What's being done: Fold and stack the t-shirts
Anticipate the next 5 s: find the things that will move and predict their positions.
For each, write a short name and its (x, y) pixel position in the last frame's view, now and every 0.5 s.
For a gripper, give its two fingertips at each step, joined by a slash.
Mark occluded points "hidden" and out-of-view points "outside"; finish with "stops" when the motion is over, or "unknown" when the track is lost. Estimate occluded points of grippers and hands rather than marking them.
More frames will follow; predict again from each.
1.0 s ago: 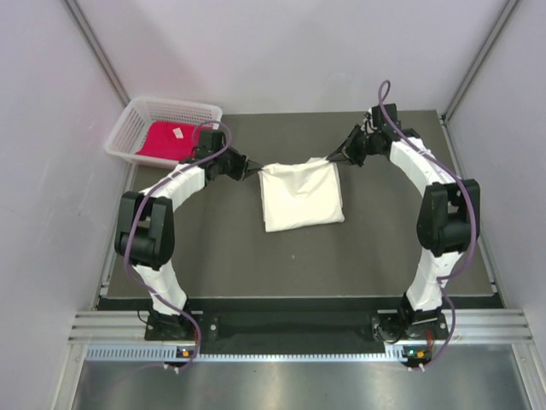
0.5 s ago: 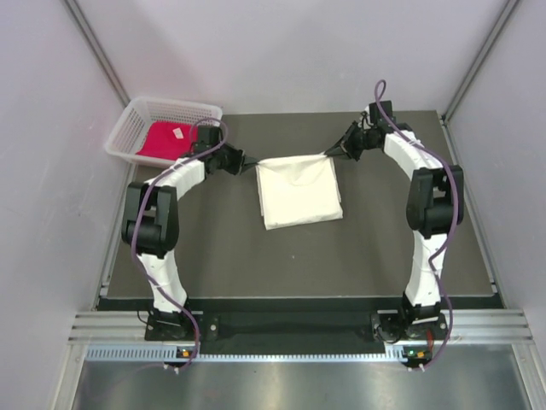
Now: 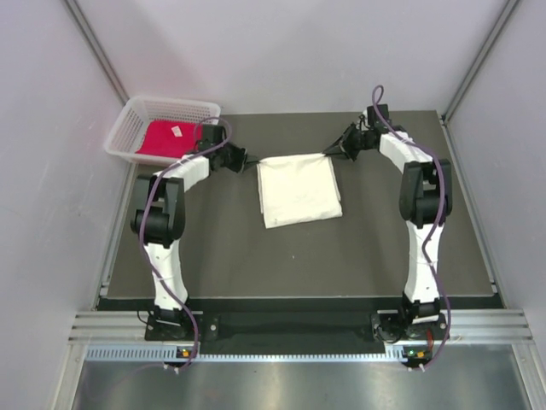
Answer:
robot's left gripper: (259, 160)/(259, 160) (255, 159)/(256, 156) (271, 161)/(272, 160) (290, 166)/(291, 166) (289, 170)/(290, 170) (275, 170)/(275, 170) (298, 189)/(298, 189) (283, 216)/(283, 216) (270, 209)/(271, 208) (259, 226)/(261, 226) (254, 224)/(257, 224)
robot's right gripper: (324, 153)/(324, 155) (338, 140)/(345, 149) (314, 154)/(316, 156) (301, 155)/(302, 156) (320, 150)/(321, 153) (319, 180)/(320, 182) (315, 181)/(317, 183) (329, 211)/(331, 213) (338, 196)/(350, 203) (329, 145)/(341, 148) (315, 158)/(323, 160)

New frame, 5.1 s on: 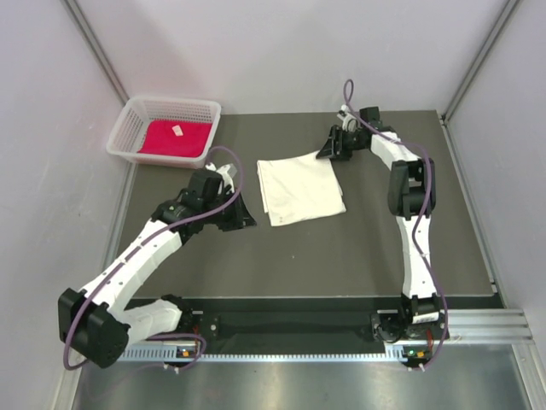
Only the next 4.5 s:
folded white t-shirt: (301, 188) (307, 185) (330, 174) (382, 152) (397, 142) (405, 141) (410, 135) stops
robot's left gripper: (254, 224)/(256, 224) (248, 221)/(250, 221) (255, 223)/(257, 222) (259, 225)/(261, 224) (266, 217)/(267, 216) (273, 211)/(274, 210) (274, 211)/(275, 210) (274, 211)/(275, 211) (270, 206)/(272, 206) (257, 239)/(260, 236)
robot's right gripper: (315, 159)/(322, 161) (319, 164)/(319, 164) (361, 154)/(362, 154) (412, 127)/(412, 127) (422, 118)/(423, 118) (428, 125)/(429, 125) (429, 109)/(429, 108) (425, 111)/(451, 100) (413, 96)/(443, 101) (354, 203)/(375, 217)

